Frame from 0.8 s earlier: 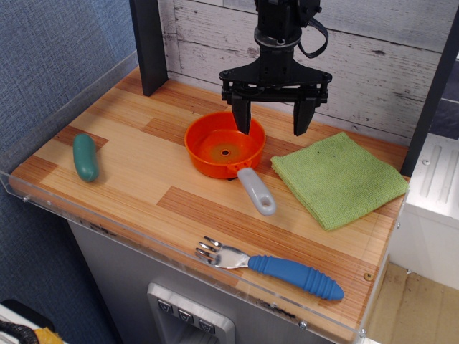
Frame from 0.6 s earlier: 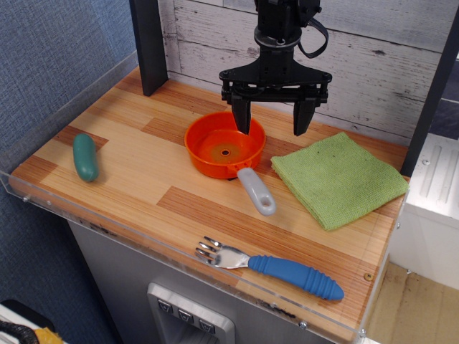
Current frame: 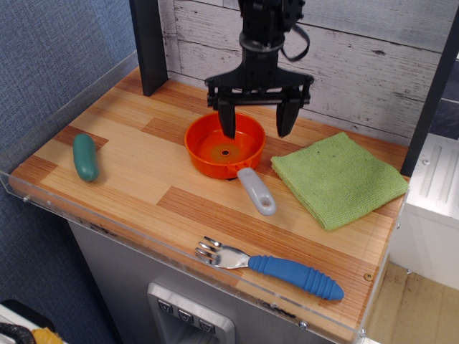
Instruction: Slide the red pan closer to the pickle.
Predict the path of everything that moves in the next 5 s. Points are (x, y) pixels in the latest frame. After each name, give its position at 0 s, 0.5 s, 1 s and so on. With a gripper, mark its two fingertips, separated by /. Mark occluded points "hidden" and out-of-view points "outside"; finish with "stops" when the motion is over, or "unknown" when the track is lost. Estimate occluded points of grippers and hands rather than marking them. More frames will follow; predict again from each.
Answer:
red pan with gray handle: (230, 153) (230, 153) (227, 151) (225, 149) (222, 148) (199, 128) (169, 120) (156, 122) (151, 123) stops
black robot gripper: (230, 138)/(283, 137) (232, 142)/(279, 139) (238, 142)/(274, 141) (244, 142)/(268, 143) (250, 143)/(263, 145) (227, 125)/(239, 129) (197, 118)/(209, 121) (183, 119)/(194, 122) (176, 120)/(188, 123) (165, 115)/(192, 114) (151, 108)/(195, 106)

